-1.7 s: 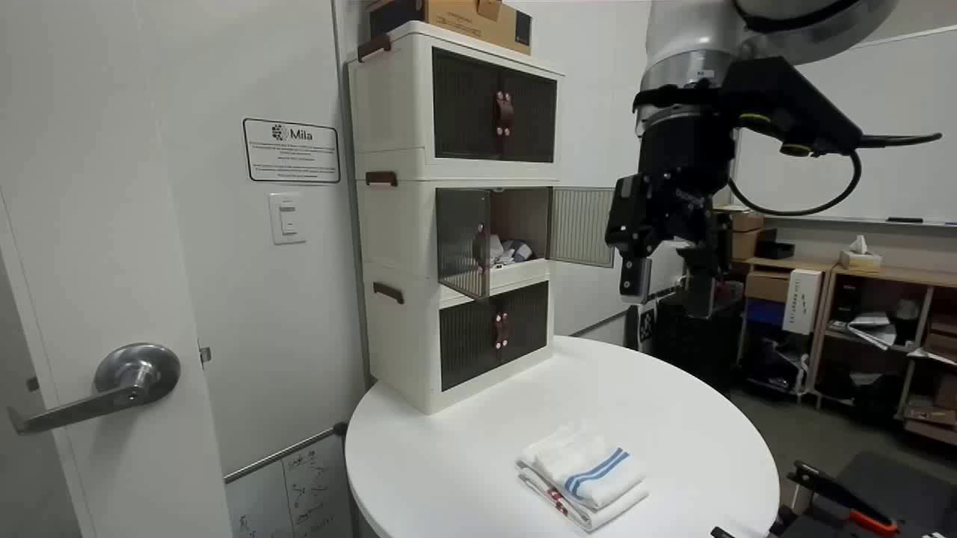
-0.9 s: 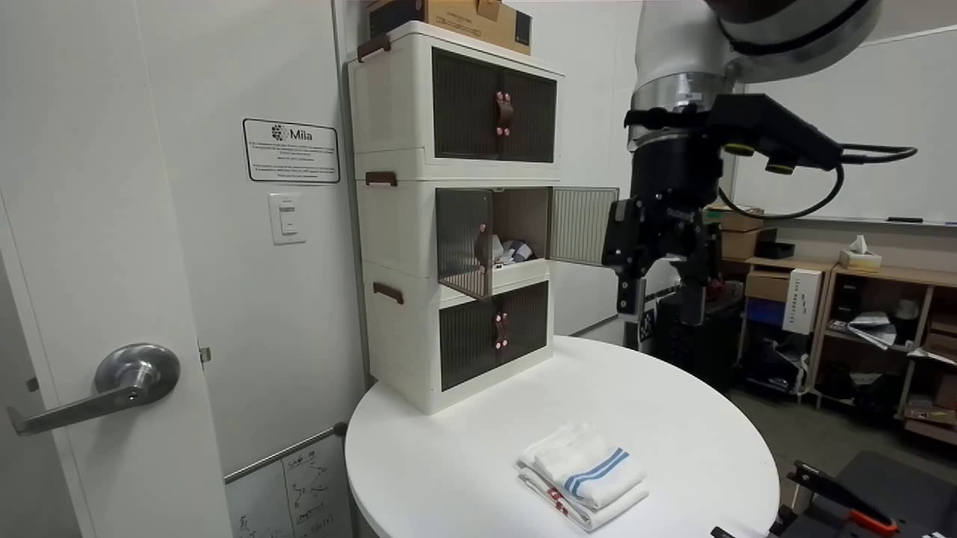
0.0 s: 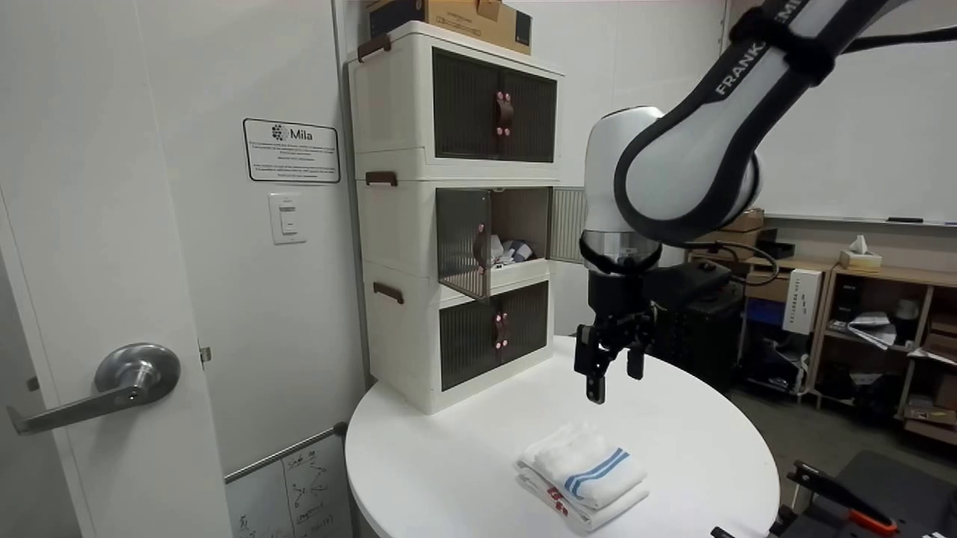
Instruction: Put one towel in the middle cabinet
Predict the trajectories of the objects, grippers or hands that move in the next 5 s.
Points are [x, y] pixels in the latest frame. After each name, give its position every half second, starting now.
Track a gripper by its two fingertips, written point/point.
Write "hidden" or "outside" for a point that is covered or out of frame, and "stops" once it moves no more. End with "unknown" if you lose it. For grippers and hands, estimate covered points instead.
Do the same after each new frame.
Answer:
gripper: [631, 377]/[595, 400] [634, 407]/[605, 433] [651, 422]/[627, 449] [640, 442]/[614, 467] [617, 459]/[592, 486] [608, 468]/[593, 483] [601, 474]/[600, 474] [596, 448]/[592, 450] [642, 441]/[625, 449] [574, 458]/[542, 470] [573, 423]/[540, 440]

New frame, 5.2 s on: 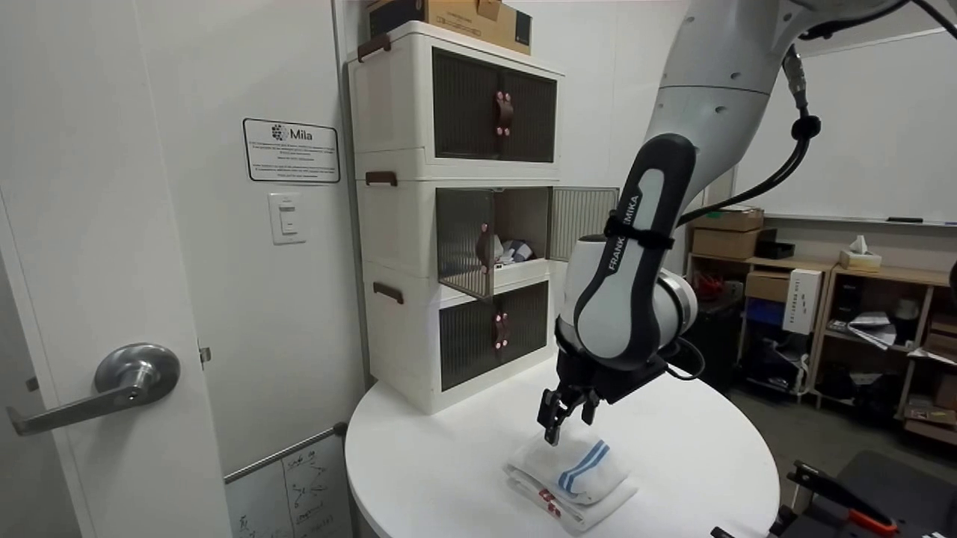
white towel with blue stripes: [574, 462] [574, 462] [574, 465] [578, 463] [581, 463] [582, 463] [582, 464] [583, 467] [584, 468] [585, 469] [565, 431]
gripper: [582, 422]/[549, 442] [594, 455]/[563, 480] [586, 477]/[564, 496] [577, 485]/[573, 489] [585, 477]/[570, 488] [584, 476]/[565, 490] [580, 488]/[579, 488] [600, 482]/[582, 496] [608, 490]/[590, 505] [603, 500]/[600, 502] [568, 443]/[564, 444]

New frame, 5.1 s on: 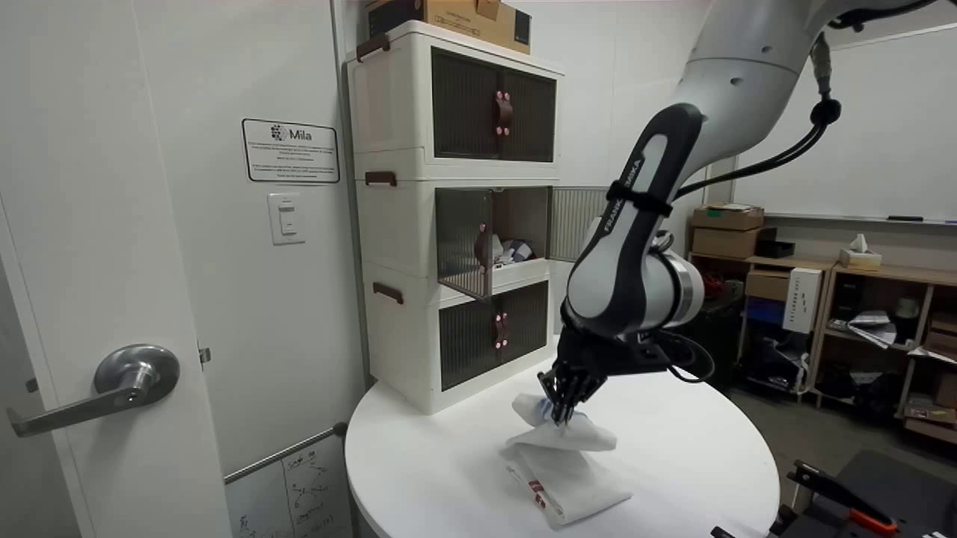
white towel with blue stripes: [562, 426] [512, 364] [516, 315] [525, 284] [529, 257] [514, 250] [514, 250] [514, 250] [509, 251] [503, 253] [493, 252]
gripper: [561, 427]/[558, 428] [516, 332]/[513, 331] [516, 281]/[513, 280] [526, 251]/[523, 249] [528, 223]/[526, 222] [505, 218]/[502, 217] [507, 218]/[504, 217] [507, 218]/[504, 217] [498, 225]/[496, 224] [487, 229]/[485, 228] [461, 230]/[459, 230]

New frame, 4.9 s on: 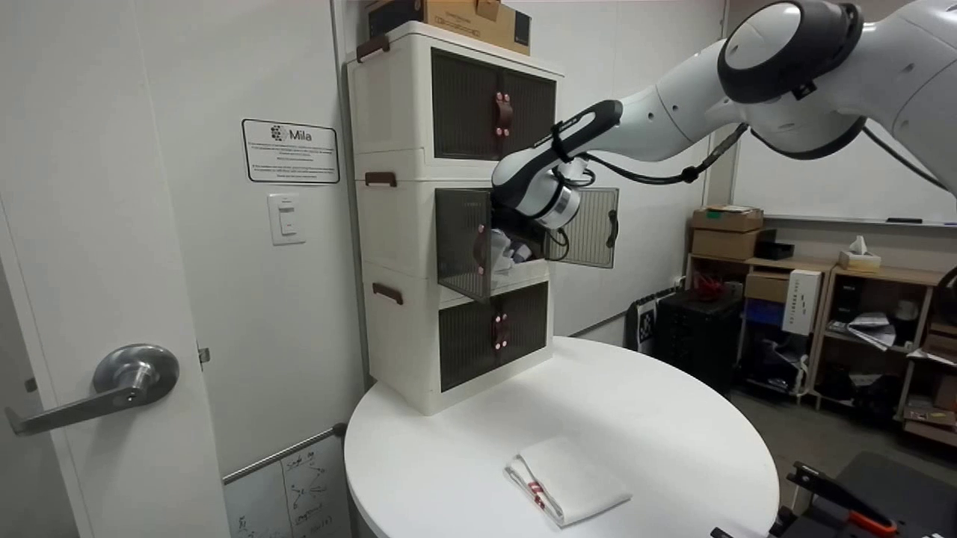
white towel with blue stripes: [495, 253] [479, 251] [476, 251] [476, 251] [478, 251] stops
gripper: [470, 229]/[468, 229] [429, 231]/[426, 230] [436, 233]/[426, 230] [436, 233]/[426, 230] [448, 237]/[427, 229] [451, 238]/[426, 229] [456, 240]/[428, 228] [464, 248]/[436, 238] [533, 249]/[504, 243] [560, 253]/[529, 247] [597, 237]/[565, 239]

